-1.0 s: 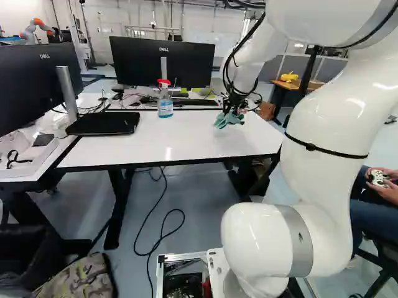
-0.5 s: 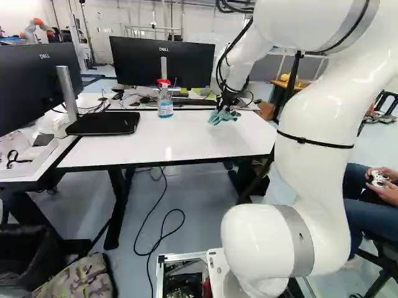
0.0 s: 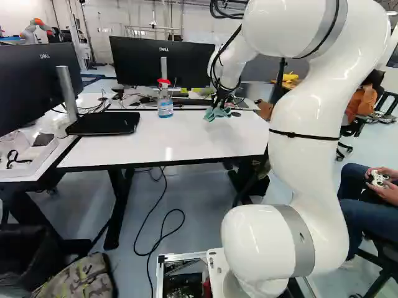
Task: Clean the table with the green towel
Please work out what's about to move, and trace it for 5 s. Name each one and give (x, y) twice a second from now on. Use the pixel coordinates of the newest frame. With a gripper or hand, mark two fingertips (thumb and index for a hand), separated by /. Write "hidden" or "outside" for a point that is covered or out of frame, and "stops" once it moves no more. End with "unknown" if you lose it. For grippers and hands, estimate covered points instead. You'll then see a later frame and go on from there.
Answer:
green towel: (217, 113) (214, 120) (210, 126) stops
human hand on the left: (384, 181)/(366, 183) (386, 180)/(368, 183) (389, 179)/(369, 182) (388, 177)/(368, 179) (391, 170)/(369, 170) outside outside outside outside outside outside
human hand on the right: (382, 172)/(367, 174) (382, 172)/(366, 174) (381, 171)/(366, 173) (380, 166)/(367, 171) (383, 162)/(373, 166) outside outside outside outside outside outside
robot's right gripper: (214, 113)/(218, 113) (209, 112)/(217, 113) (203, 110)/(224, 111) (203, 110)/(224, 112) (203, 111)/(224, 113) (203, 113)/(225, 115) (203, 118)/(226, 119) (203, 124)/(227, 124) (203, 129)/(229, 129) (204, 134)/(230, 133) (204, 136)/(231, 136)

